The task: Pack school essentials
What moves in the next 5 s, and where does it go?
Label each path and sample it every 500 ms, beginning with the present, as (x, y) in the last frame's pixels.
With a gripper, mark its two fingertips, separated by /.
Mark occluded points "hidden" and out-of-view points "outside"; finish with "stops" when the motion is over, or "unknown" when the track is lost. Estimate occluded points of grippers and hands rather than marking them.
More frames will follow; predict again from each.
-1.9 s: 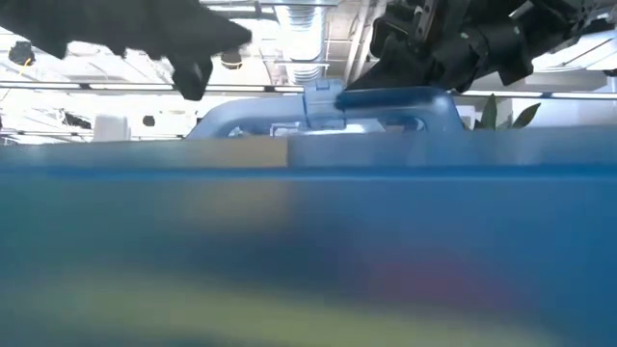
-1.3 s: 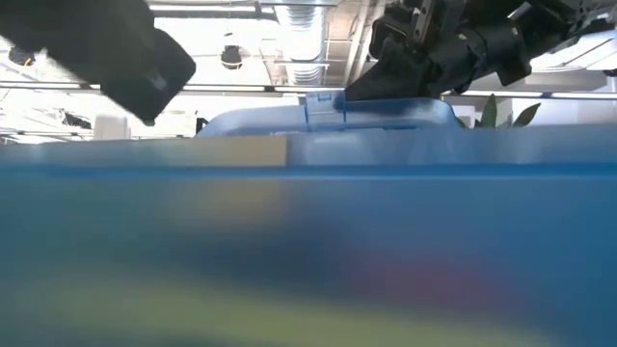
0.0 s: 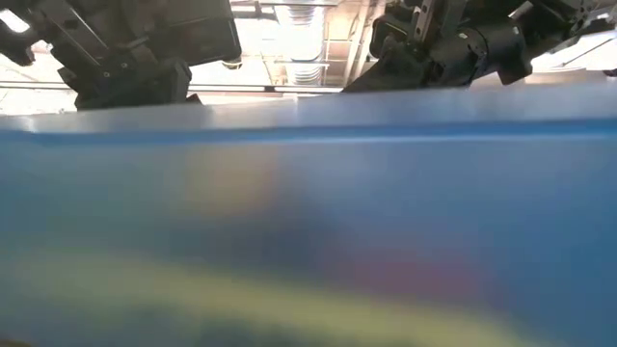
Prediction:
translucent blue pencil box: (304, 229) (249, 227) (226, 219) (212, 214) (212, 214) (248, 209) (337, 171) (368, 180) (375, 198) (374, 207) (374, 212)
robot's left gripper: (217, 201)/(217, 201) (251, 191)/(251, 191) (261, 183)/(261, 183) (251, 71)/(251, 71) outside (2, 253)/(2, 253) (221, 224)/(221, 224) (267, 215)/(267, 215) (265, 218)/(265, 218) (240, 145)/(240, 145) (290, 144)/(290, 144)
robot's right gripper: (337, 98)/(337, 99) (336, 80)/(336, 81) (336, 68)/(336, 69) (337, 71)/(337, 72) (337, 71)/(337, 72) (335, 63)/(335, 64) (335, 28)/(334, 30) (334, 65)/(334, 67) (314, 130)/(314, 132) (327, 171)/(327, 172) (333, 171)/(332, 172)

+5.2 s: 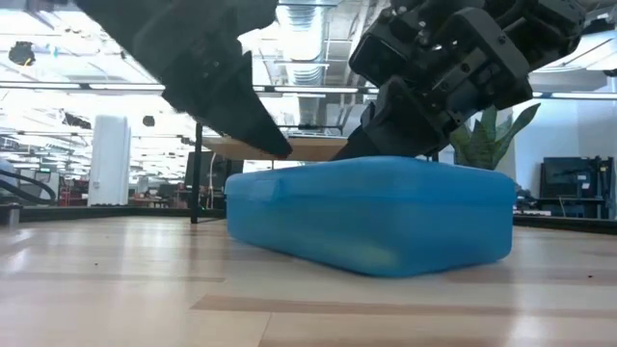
robot's left gripper: (289, 154)/(289, 154) (278, 177)/(278, 177) (281, 107)/(281, 107) outside (278, 7)/(278, 7) (216, 16)/(216, 16) (219, 28)/(219, 28) (224, 36)/(224, 36) (185, 31)/(185, 31) (159, 37)/(159, 37) (155, 49)/(155, 49)
robot's right gripper: (336, 171)/(336, 172) (345, 189)/(345, 189) (342, 104)/(341, 105) (360, 22)/(359, 24) (376, 32)/(376, 33) (415, 24)/(414, 24) (439, 29)/(438, 30) (450, 43)/(449, 43) (469, 31)/(468, 32) (492, 20)/(491, 20) (495, 49)/(495, 49)

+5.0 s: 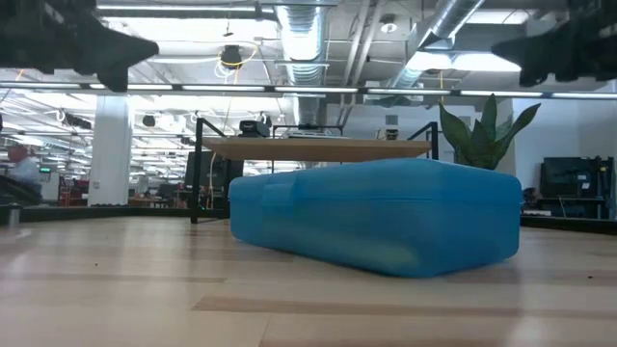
robot's left gripper: (155, 49)/(155, 49) (151, 62)/(151, 62) (145, 61)/(145, 61) (147, 67)/(147, 67) (151, 74)/(151, 74) stops
robot's right gripper: (495, 49)/(495, 49) (488, 73)/(487, 73) (491, 80)/(490, 80) (491, 86)/(490, 86) (487, 86)/(485, 88) stops

